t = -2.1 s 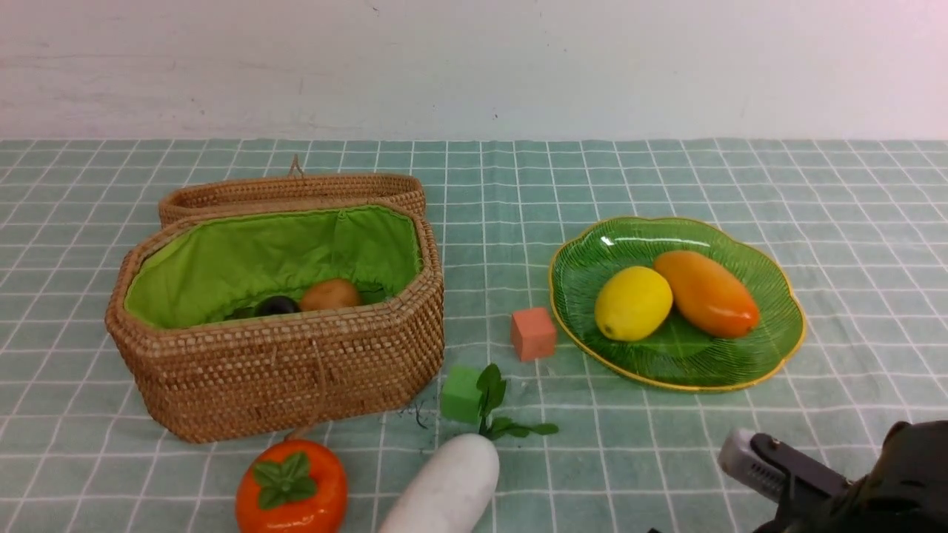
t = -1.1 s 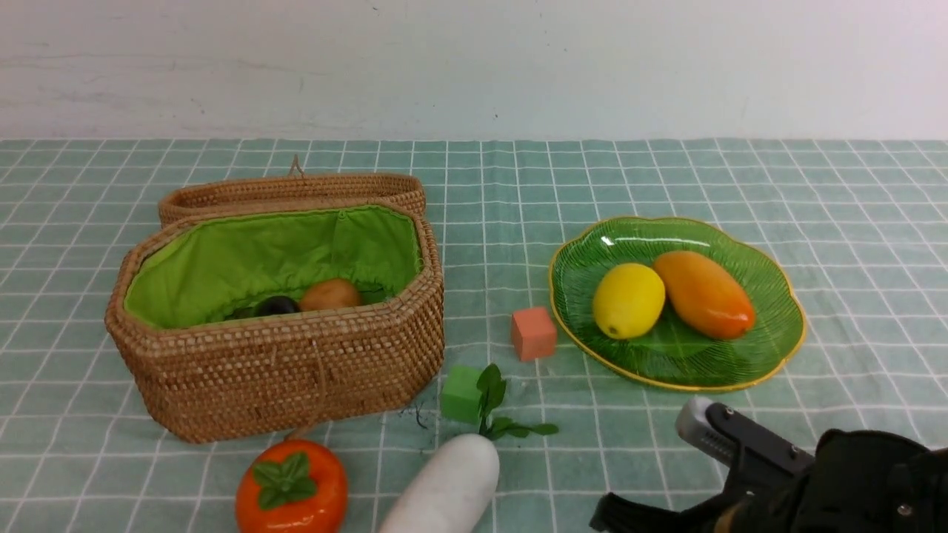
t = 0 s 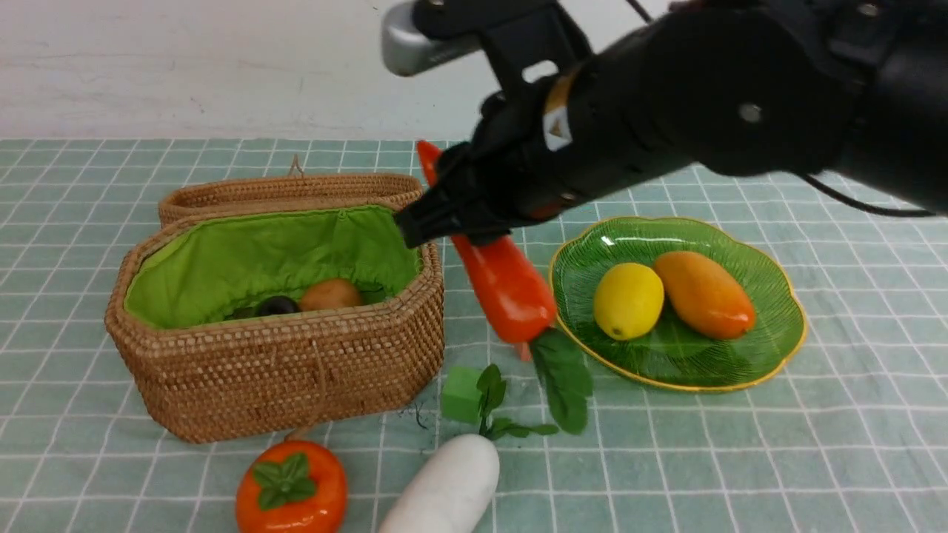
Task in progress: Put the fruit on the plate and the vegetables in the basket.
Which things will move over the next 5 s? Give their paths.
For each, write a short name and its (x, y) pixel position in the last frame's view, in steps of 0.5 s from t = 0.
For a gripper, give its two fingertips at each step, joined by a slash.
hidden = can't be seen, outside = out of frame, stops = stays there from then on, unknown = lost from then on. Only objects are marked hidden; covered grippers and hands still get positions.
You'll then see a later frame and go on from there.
red-orange carrot with leaves: (501, 275) (362, 243) (314, 262) stops
white radish with leaves: (447, 483) (447, 483) (447, 483) (447, 483) (447, 483) (444, 489) (439, 499) (383, 414) (302, 281) (279, 238) (290, 253)
robot's right gripper: (428, 213)/(462, 194) (263, 188)/(281, 159) (248, 229)/(266, 189) (253, 244)/(302, 177) (478, 355)/(516, 320) (470, 490)/(452, 413) outside/(426, 471) outside/(431, 507) (287, 291)/(284, 218) (288, 277)/(300, 208) (320, 259)/(351, 206)

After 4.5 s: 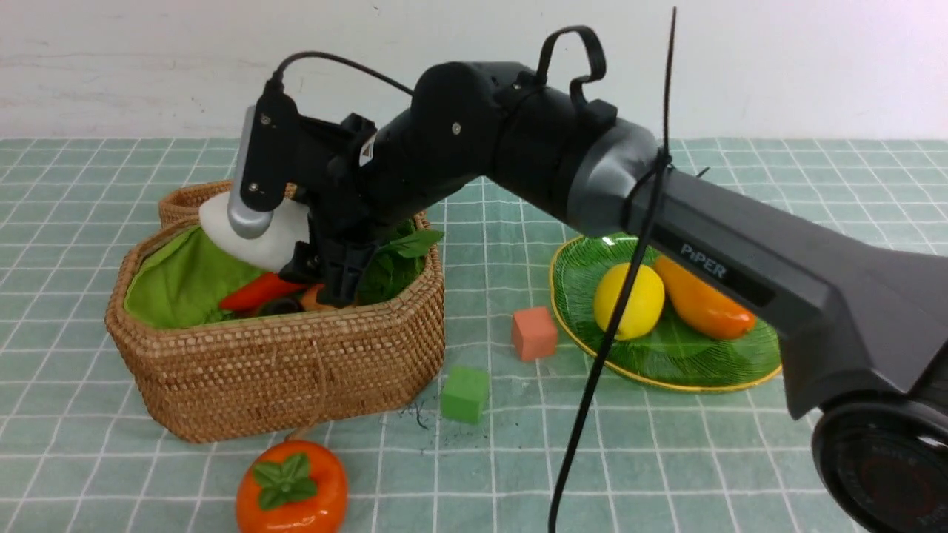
white radish with leaves: (279, 237) (289, 252) (299, 268) stops
orange persimmon: (292, 490) (292, 490) (292, 490) (287, 494) (262, 494) (262, 444) (419, 397) (576, 351) (706, 317) (723, 332) (727, 335)
orange mango: (705, 293) (705, 293) (705, 293) (705, 293) (705, 293) (705, 293) (705, 291) (705, 289) (707, 285) (715, 274) (715, 275)
robot's right gripper: (289, 274)/(299, 208) (313, 273)/(344, 216) (350, 410)/(406, 375) (282, 494)/(345, 479) (259, 521)/(309, 512) (233, 411)/(285, 399) (526, 143)/(561, 157) (710, 278)/(748, 295) (694, 298)/(745, 328) (808, 228)/(866, 252) outside

